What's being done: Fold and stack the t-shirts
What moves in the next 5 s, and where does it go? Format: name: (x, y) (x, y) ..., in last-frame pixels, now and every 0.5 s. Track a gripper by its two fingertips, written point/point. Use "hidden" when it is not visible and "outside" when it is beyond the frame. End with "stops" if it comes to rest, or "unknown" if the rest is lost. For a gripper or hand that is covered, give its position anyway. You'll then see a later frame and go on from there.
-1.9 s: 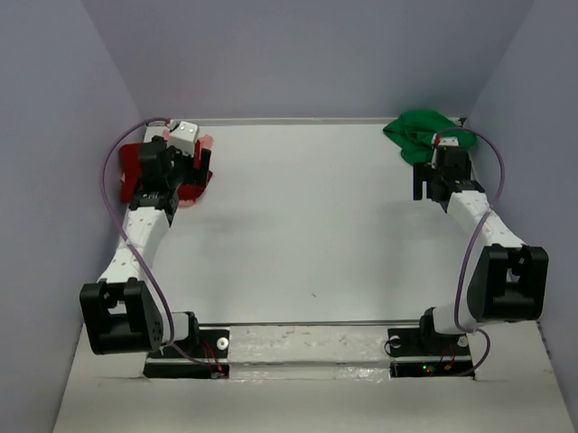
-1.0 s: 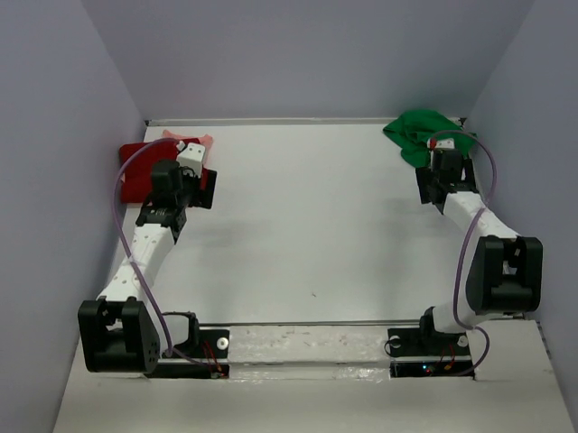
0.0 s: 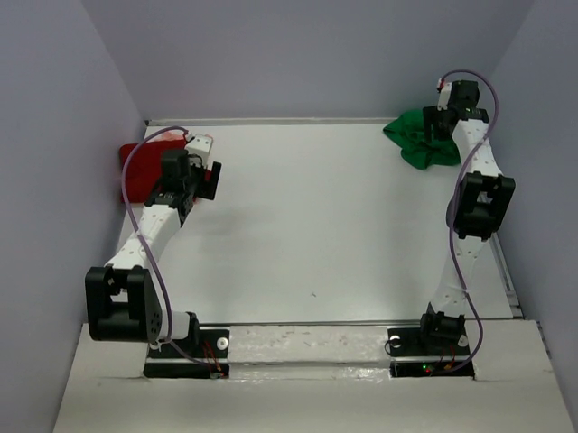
green t-shirt: (427, 138) (427, 138) (427, 138) (420, 144) (410, 152) (380, 159) (385, 170) (386, 179) (381, 187) stops
robot's left gripper: (180, 175)/(210, 183) (187, 174)/(217, 183) (186, 178)/(216, 188) (186, 180)/(215, 189) (184, 179)/(214, 189) (181, 180)/(211, 190) (178, 178)/(208, 188) (180, 179)/(210, 188) (257, 199)/(271, 210) (310, 240)/(317, 257) (313, 236)/(319, 252)
robot's right gripper: (429, 139)/(453, 136) (408, 163)/(426, 162) (407, 165)/(423, 164) (418, 164)/(418, 163) (408, 161)/(408, 161) (370, 122)/(370, 122) (409, 110)/(409, 110) (411, 106)/(411, 106) (410, 118)/(410, 118) stops

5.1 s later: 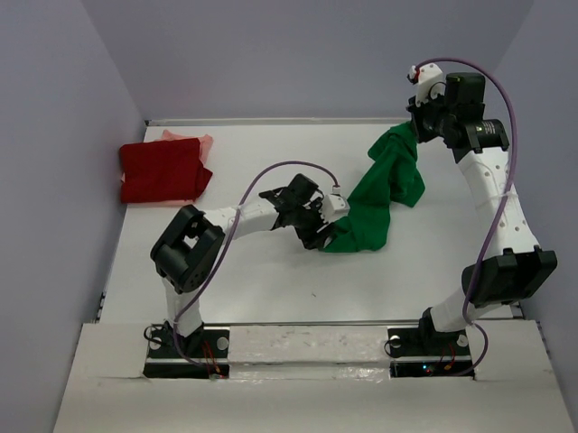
green t-shirt: (380, 190) (380, 191) (380, 192) (380, 192) (380, 195) (366, 180) (352, 165) (341, 149) (331, 133) (330, 122) (329, 110)
robot's left gripper: (317, 231)/(324, 247) (324, 237)/(327, 249) (327, 245)/(330, 259) (330, 253)/(330, 253) (329, 248)/(329, 248) (304, 191)/(304, 191) (223, 145)/(223, 145) (205, 139)/(205, 139) (174, 91)/(174, 91) (158, 88)/(158, 88) (179, 92)/(179, 92)
robot's right gripper: (410, 124)/(410, 124) (409, 125)/(409, 125) (408, 128)/(408, 128) (406, 129)/(407, 129) (404, 136)/(404, 136) (413, 128)/(413, 128) (422, 119)/(422, 119) (431, 92)/(431, 92) (453, 68)/(454, 68) (466, 63)/(466, 63) (434, 76)/(434, 76)

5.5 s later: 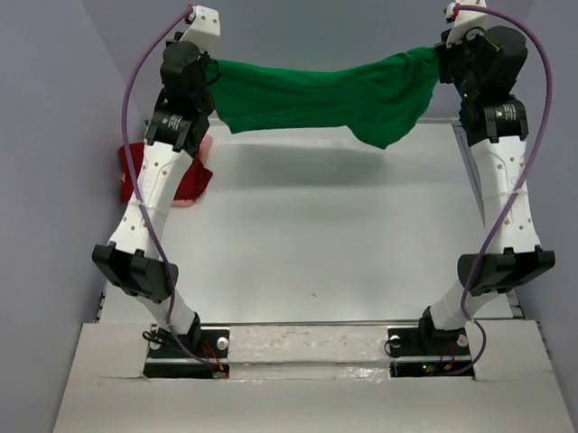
green t-shirt: (329, 97) (321, 189) (325, 194) stops
robot's left gripper: (171, 56)/(171, 56) (139, 105)/(185, 129) (193, 126)/(224, 150) (236, 169)/(257, 183) (245, 147)/(267, 162) (247, 139)/(270, 155) (248, 151)/(270, 167) (249, 146)/(272, 163) (250, 146)/(273, 164) (244, 134)/(265, 149) (246, 132)/(266, 144)
robot's right gripper: (448, 46)/(448, 46) (460, 99)/(514, 84) (426, 118)/(465, 107) (394, 164)/(409, 159) (399, 155)/(412, 152) (393, 156)/(406, 154) (398, 153)/(410, 152) (396, 158)/(407, 157) (398, 161)/(398, 161) (399, 165)/(399, 165) (399, 166)/(399, 166)

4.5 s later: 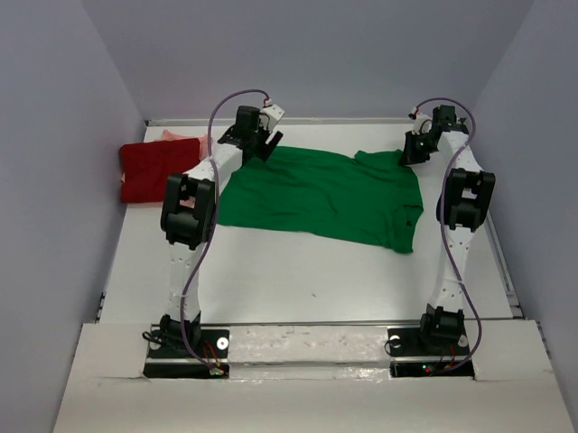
green t-shirt: (325, 194) (325, 194) (325, 194) (325, 194) (325, 194) (325, 194) (325, 194) (325, 194) (323, 192) (325, 149) (316, 151)
robot's left gripper: (244, 134)/(265, 148) (246, 132)/(266, 144) (248, 141)/(265, 152) (253, 147)/(268, 157) (254, 149)/(268, 160) (254, 147)/(266, 157) (250, 143)/(263, 153) (256, 146)/(259, 148) (256, 143)/(256, 143) (241, 88)/(241, 88) (191, 99)/(191, 99)
robot's right gripper: (399, 165)/(399, 165) (399, 166)/(399, 166) (399, 166)/(399, 166) (399, 166)/(399, 166) (399, 167)/(399, 167) (399, 167)/(399, 167) (399, 167)/(399, 167) (398, 168)/(398, 168) (399, 166)/(399, 166) (423, 112)/(423, 112) (447, 114)/(447, 114)

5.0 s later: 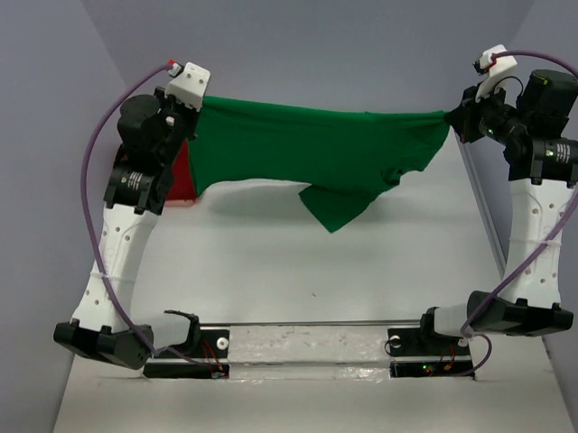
green t-shirt: (316, 151) (314, 173) (318, 147) (336, 122) (335, 169) (335, 189) (322, 183) (330, 112) (341, 130) (338, 169) (333, 205)
robot's left gripper: (188, 98)/(188, 98) (190, 96)/(190, 96) (207, 76)/(207, 76) (221, 82)/(221, 82) (205, 148)/(205, 148) (194, 117)/(194, 117) (225, 124)/(225, 124) (218, 67)/(218, 67) (207, 120)/(207, 120) (194, 97)/(194, 97) (226, 131)/(234, 134)
robot's right gripper: (448, 113)/(448, 113) (452, 97)/(452, 97) (438, 77)/(438, 77) (441, 74)/(441, 74) (443, 128)/(443, 128) (465, 97)/(465, 97) (419, 113)/(419, 113) (439, 52)/(439, 52) (450, 84)/(450, 84) (483, 44)/(483, 44) (414, 107)/(422, 105)

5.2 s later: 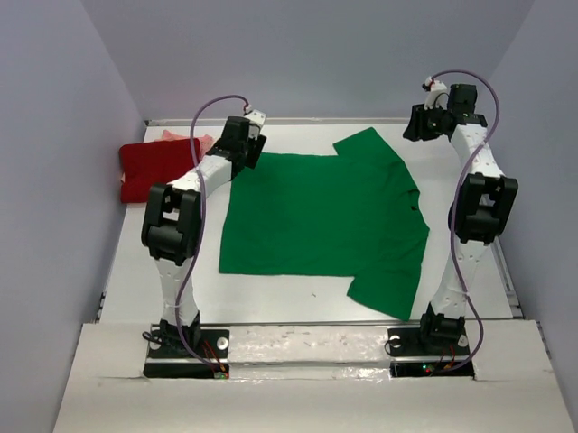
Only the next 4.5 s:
robot's left gripper: (229, 146)/(250, 155) (222, 114)/(250, 128) (227, 177)/(252, 193) (244, 168)/(267, 183) (247, 163)/(268, 177) (238, 153)/(259, 163) (242, 163)/(262, 172) (240, 158)/(260, 167) (229, 156)/(251, 165) (223, 146)/(247, 155)
robot's right gripper: (402, 134)/(412, 132) (426, 120)/(439, 115) (407, 191)/(418, 189) (398, 176)/(408, 174) (387, 171)/(396, 168) (388, 171)/(397, 168) (386, 174)/(395, 171) (385, 174)/(394, 171) (377, 170)/(400, 164) (376, 163)/(399, 158)

